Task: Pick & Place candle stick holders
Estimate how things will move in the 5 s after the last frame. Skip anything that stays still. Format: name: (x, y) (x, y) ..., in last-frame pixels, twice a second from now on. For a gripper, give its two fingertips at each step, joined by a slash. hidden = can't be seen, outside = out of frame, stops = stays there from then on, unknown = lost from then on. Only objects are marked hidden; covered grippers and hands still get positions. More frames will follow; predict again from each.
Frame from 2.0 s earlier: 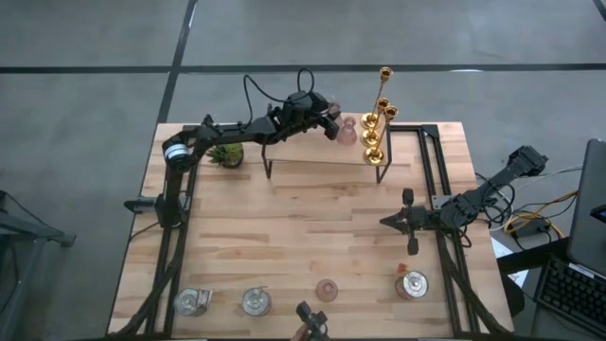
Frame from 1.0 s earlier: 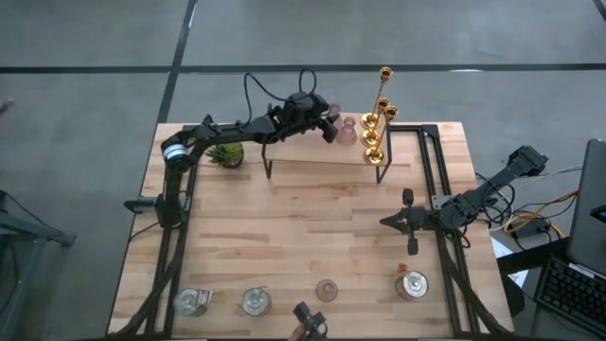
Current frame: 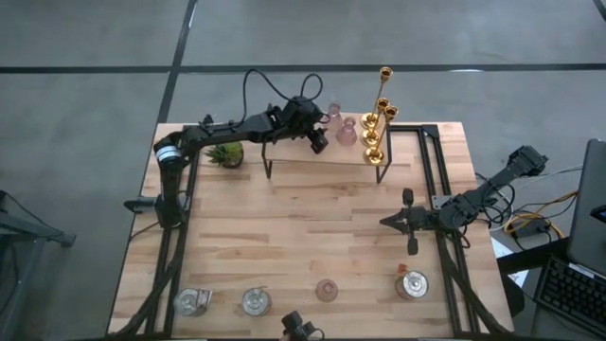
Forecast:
robot's left gripper: (319, 118)/(325, 128) (317, 117)/(323, 123) (317, 110)/(322, 114) (321, 112)/(326, 116) (326, 113)/(331, 116) (331, 115)/(335, 119) (332, 114)/(336, 119) (330, 157)/(332, 163) (323, 239)/(322, 247) (313, 265)/(312, 279) (321, 282)/(320, 297)

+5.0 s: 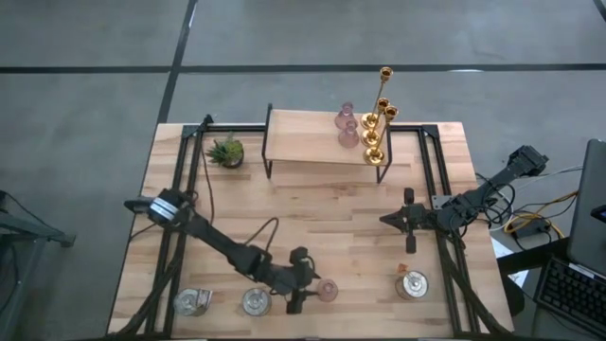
pink glass candlestick holder: (327, 290) (329, 289) (332, 288) (345, 284) (347, 283) (349, 282) (349, 279) (357, 247) (355, 193) (351, 157) (350, 154)
robot's left gripper: (321, 282)/(320, 297) (337, 282)/(336, 298) (337, 280)/(336, 294) (344, 277)/(343, 287) (350, 274)/(349, 288) (359, 274)/(358, 291) (360, 275)/(359, 284) (366, 243)/(367, 252) (360, 174)/(364, 182) (352, 137)/(357, 144) (352, 136)/(357, 143)

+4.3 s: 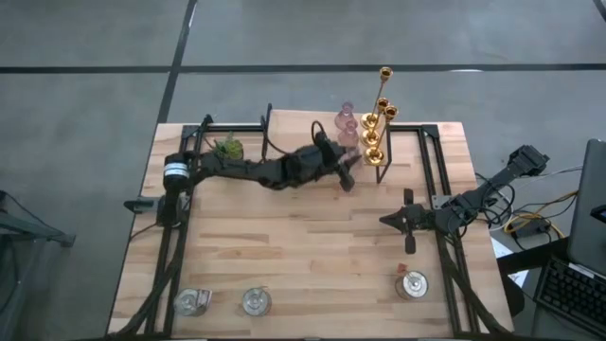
robot's left gripper: (355, 146)/(360, 153) (352, 137)/(357, 144) (354, 136)/(360, 142) (351, 135)/(356, 142) (349, 134)/(356, 142) (346, 137)/(354, 148) (340, 162)/(345, 174) (326, 213)/(326, 214) (291, 254)/(291, 256) (259, 241)/(259, 242) (248, 234)/(248, 235)
robot's right gripper: (380, 220)/(380, 220) (380, 220)/(380, 220) (380, 220)/(380, 220) (380, 220)/(380, 220) (380, 220)/(380, 220) (380, 220)/(380, 220) (379, 221)/(379, 221) (378, 222)/(378, 221) (378, 221)/(378, 221) (377, 221)/(377, 221) (380, 234)/(380, 234)

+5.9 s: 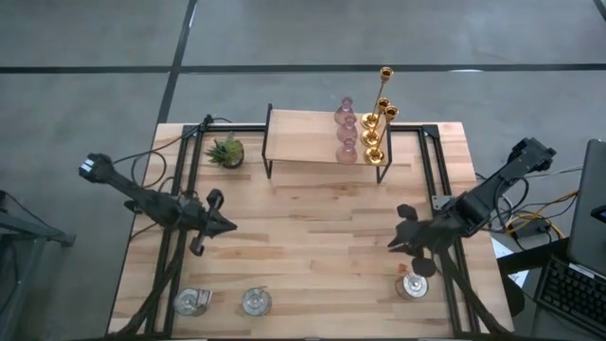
candle jar with silver lid: (412, 285) (412, 285) (412, 285) (412, 285) (411, 286) (410, 287) (409, 286) (401, 282) (387, 273) (371, 257) (354, 238)
robot's right gripper: (389, 250)/(388, 248) (410, 277)/(408, 269) (416, 288)/(414, 281) (419, 290)/(418, 282) (416, 292)/(415, 284) (415, 289)/(415, 287) (415, 288)/(414, 287) (406, 282)/(406, 281) (391, 275)/(391, 274) (376, 260)/(375, 259) (359, 238)/(359, 237)

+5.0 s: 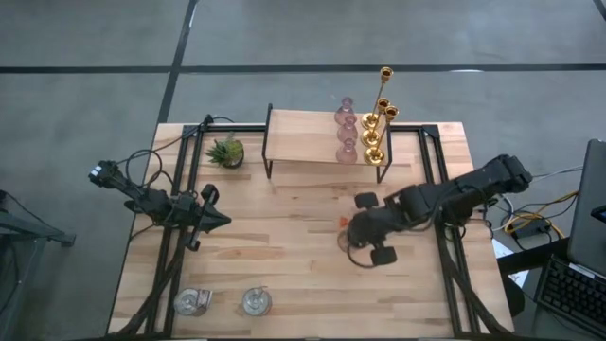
candle jar with silver lid: (354, 238) (342, 218) (328, 201) (316, 183) (314, 162) (319, 150) (324, 138) (327, 134) hidden hidden hidden
robot's right gripper: (359, 238)/(359, 237) (347, 216)/(347, 215) (334, 199)/(334, 198) (318, 187)/(318, 186) (319, 157)/(320, 156) (321, 144)/(321, 143) (324, 136)/(325, 134) (325, 128)/(327, 124) (323, 140)/(324, 136) (322, 151)/(322, 151) (324, 147)/(324, 147)

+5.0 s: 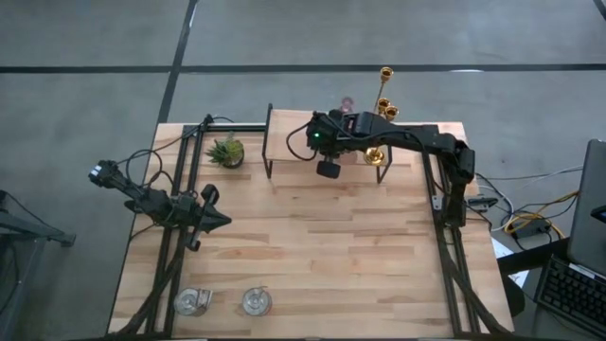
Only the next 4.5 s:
robot's right gripper: (324, 147)/(324, 147) (325, 139)/(325, 139) (325, 134)/(325, 134) (322, 128)/(322, 128) (328, 133)/(328, 133) (325, 128)/(325, 128) (322, 129)/(322, 129) (315, 170)/(315, 170) (343, 216)/(343, 216) (371, 237)/(371, 237)

